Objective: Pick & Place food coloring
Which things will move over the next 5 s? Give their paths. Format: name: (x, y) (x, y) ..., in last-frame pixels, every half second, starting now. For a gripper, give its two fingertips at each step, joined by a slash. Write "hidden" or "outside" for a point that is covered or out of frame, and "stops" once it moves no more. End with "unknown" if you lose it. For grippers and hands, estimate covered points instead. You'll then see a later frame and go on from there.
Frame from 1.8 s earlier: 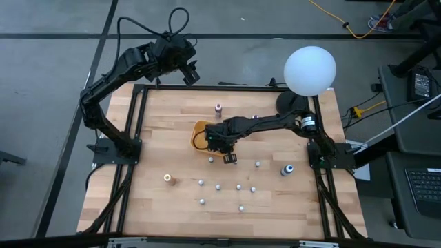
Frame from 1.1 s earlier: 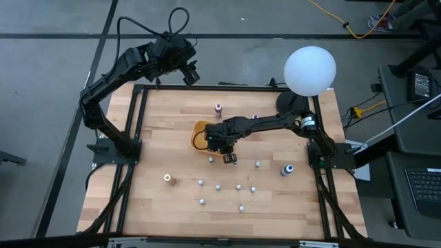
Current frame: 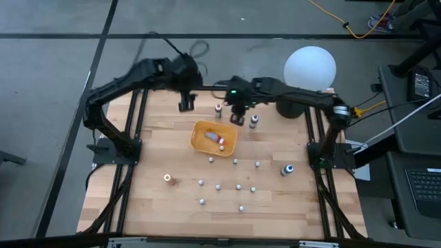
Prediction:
red food coloring bottle: (216, 138) (216, 138) (216, 138) (216, 138) (216, 138) (216, 138) (218, 134) (221, 128) (228, 106) (229, 88) (231, 90)
robot's left gripper: (197, 87)/(197, 98) (208, 122)/(204, 130) (214, 132)/(209, 139) (218, 133)/(213, 140) (219, 133)/(214, 140) (217, 135)/(213, 141) (215, 136)/(211, 141) (220, 127)/(217, 132) (224, 98)/(223, 104) (223, 85)/(224, 91) (226, 87)/(227, 92)
robot's right gripper: (232, 110)/(234, 105) (248, 101)/(250, 96) (251, 97)/(254, 91) (251, 98)/(253, 93) (251, 98)/(253, 93) (251, 99)/(254, 93) (251, 99)/(254, 93) (252, 99)/(254, 93) (249, 99)/(251, 93) (236, 99)/(241, 86) (233, 95)/(238, 83)

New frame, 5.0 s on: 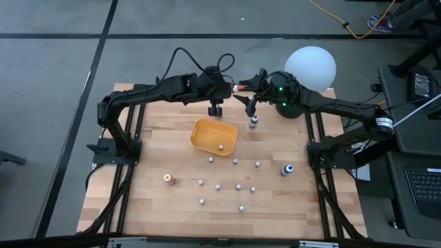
red food coloring bottle: (231, 90) (233, 90) (232, 90) (231, 93) (227, 99) (209, 114) (205, 125) (204, 129) stops
robot's left gripper: (226, 87)/(227, 92) (229, 87)/(229, 93) (228, 87)/(228, 94) (220, 86)/(219, 96) (186, 55)/(191, 66) (171, 47)/(179, 56) (174, 49)/(182, 58) stops
robot's right gripper: (233, 95)/(238, 83) (233, 94)/(236, 86) (233, 93)/(235, 88) (233, 93)/(235, 88) (230, 101)/(232, 95) (209, 116)/(209, 110) (208, 129)/(208, 123) stops

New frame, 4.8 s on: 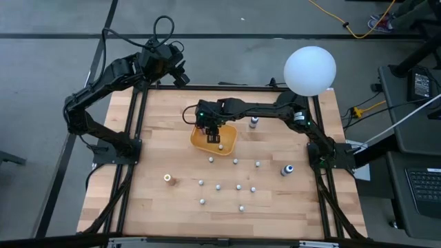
robot's left gripper: (177, 51)/(184, 60) (177, 52)/(184, 61) (183, 83)/(186, 93) (195, 131)/(199, 139) (206, 160)/(214, 166) (208, 156)/(216, 161) (207, 157)/(215, 163) (209, 157)/(217, 162) (211, 157)/(216, 161) (213, 160)/(215, 161) (213, 156)/(215, 157)
robot's right gripper: (206, 131)/(206, 124) (209, 127)/(209, 119) (228, 113)/(230, 105) (257, 110)/(260, 101) (266, 113)/(267, 104) stops

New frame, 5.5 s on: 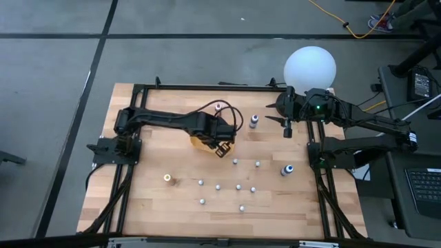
robot's left gripper: (212, 139)/(214, 140) (214, 141)/(215, 143) (217, 143)/(218, 144) (217, 144)/(218, 145) (217, 143)/(219, 146) (219, 141)/(222, 144) (214, 145)/(216, 150) (197, 187)/(200, 192) (199, 176)/(208, 181) (199, 180)/(207, 186) (201, 182)/(206, 185)

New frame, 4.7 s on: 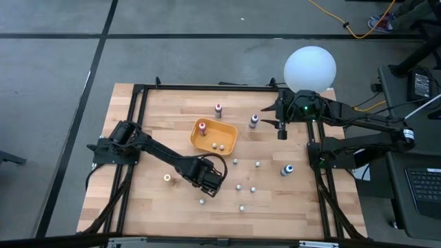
robot's left gripper: (199, 181)/(206, 186) (202, 181)/(205, 184) (202, 183)/(205, 185) (203, 152)/(205, 154) (205, 139)/(207, 140) (204, 143)/(206, 144) (204, 141)/(206, 142) (204, 140)/(206, 141) (204, 143)/(206, 144) (203, 142)/(207, 145) (200, 141)/(204, 145)

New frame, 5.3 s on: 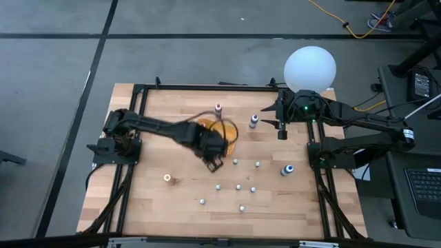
robot's left gripper: (207, 154)/(210, 158) (200, 190)/(204, 195) (201, 196)/(204, 207) (201, 196)/(203, 206) (204, 196)/(206, 205) (203, 199)/(205, 204) (203, 200)/(204, 204) (204, 202)/(205, 204) (209, 169)/(211, 171) (215, 147)/(217, 149) (208, 144)/(210, 146)

